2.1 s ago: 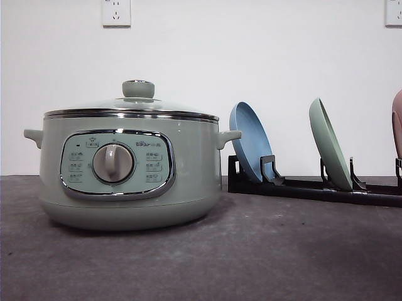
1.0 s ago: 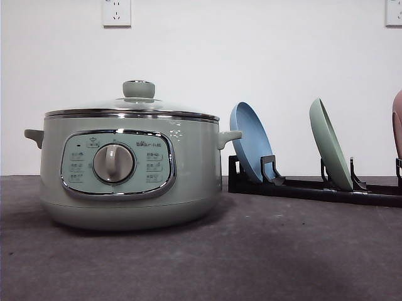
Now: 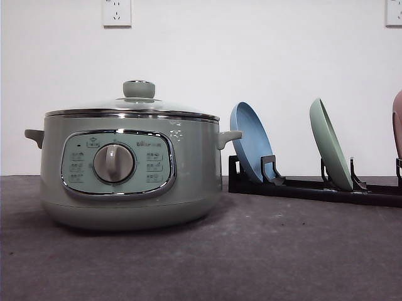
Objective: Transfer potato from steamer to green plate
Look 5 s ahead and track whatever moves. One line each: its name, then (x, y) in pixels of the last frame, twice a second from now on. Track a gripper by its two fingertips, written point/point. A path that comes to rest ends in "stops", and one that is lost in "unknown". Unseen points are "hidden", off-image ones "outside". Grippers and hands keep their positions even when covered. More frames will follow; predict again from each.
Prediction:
green plate: (331, 145) (331, 145) (331, 145) (331, 145) (331, 145) (331, 145) (331, 145) (332, 139) (333, 94) (340, 21) (352, 1)
right gripper: outside outside outside outside (284, 22)/(329, 51) (296, 76)/(339, 94) (300, 98)/(332, 110) (310, 99)/(325, 104) (313, 55)/(325, 52) outside outside

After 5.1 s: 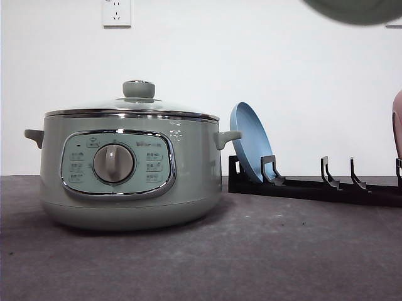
green plate: (355, 0) (350, 59) (351, 146) (352, 240) (354, 248) stops
right gripper: outside (340, 36)/(344, 30) (346, 148)/(350, 149) (353, 268)/(357, 277) (314, 255)/(381, 255) outside outside outside outside outside outside

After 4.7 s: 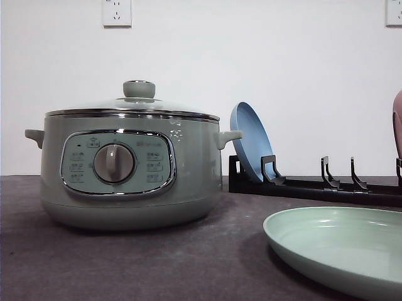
glass steamer lid: (133, 107) (133, 107) (133, 107) (133, 107) (133, 107) (133, 107) (133, 107) (134, 99) (138, 57) (92, 44) (40, 42)
left gripper: outside (80, 17)/(126, 0) (119, 57)/(170, 39) (120, 75)/(170, 62) (121, 86)/(166, 78) (123, 92)/(160, 88) (125, 97)/(156, 96) (125, 88)/(156, 87) (127, 42)/(156, 37) (82, 29)/(110, 27) (29, 28)/(59, 27)

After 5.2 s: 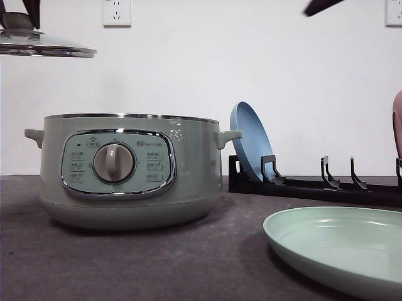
glass steamer lid: (18, 43) (13, 43) (8, 43) stops
orange-brown potato: hidden hidden hidden hidden hidden hidden (156, 122) hidden hidden (388, 127) (380, 182)
left gripper: (6, 30)/(38, 29) (4, 30)/(32, 29) (1, 30)/(27, 29) stops
right gripper: (271, 0)/(305, 14) (207, 52)/(243, 63) (138, 108)/(177, 115) (118, 142)/(157, 145) (120, 166)/(153, 169) (128, 156)/(152, 157) (134, 130)/(157, 129) outside outside (380, 141)/(401, 132) (356, 192)/(389, 181)

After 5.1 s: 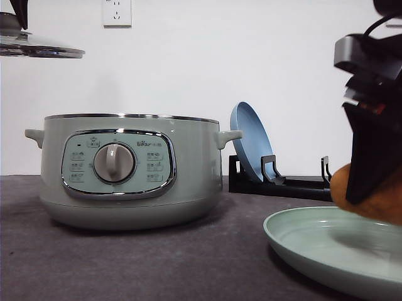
glass steamer lid: (8, 43) (8, 43) (8, 43) (8, 43) (8, 43) (43, 44) (99, 46) (119, 58) (118, 78) (124, 92) (130, 95)
orange-brown potato: (378, 193) (376, 209) (374, 226) (374, 231) stops
left gripper: (0, 30)/(26, 29) (0, 30)/(26, 29) (0, 30)/(26, 29) (0, 30)/(26, 29) (0, 30)/(27, 29) (33, 30)/(62, 29) (88, 30)/(119, 29) (108, 41)/(141, 41) (108, 60)/(143, 62) (115, 75)/(148, 75) (120, 80)/(153, 78)
right gripper: (351, 203)/(386, 191) (347, 202)/(393, 193) (344, 201)/(400, 194) outside outside outside outside outside outside outside outside

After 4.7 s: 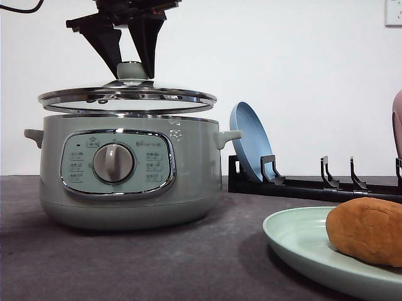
glass steamer lid: (129, 95) (131, 95) (132, 100) (132, 102) (133, 105) stops
left gripper: (119, 80)/(152, 78) (121, 80)/(154, 78) (122, 86)/(155, 84) (123, 91)/(156, 89) (124, 95)/(157, 94) (125, 98)/(157, 97) (120, 100)/(163, 98) (103, 59)/(153, 49) outside outside outside

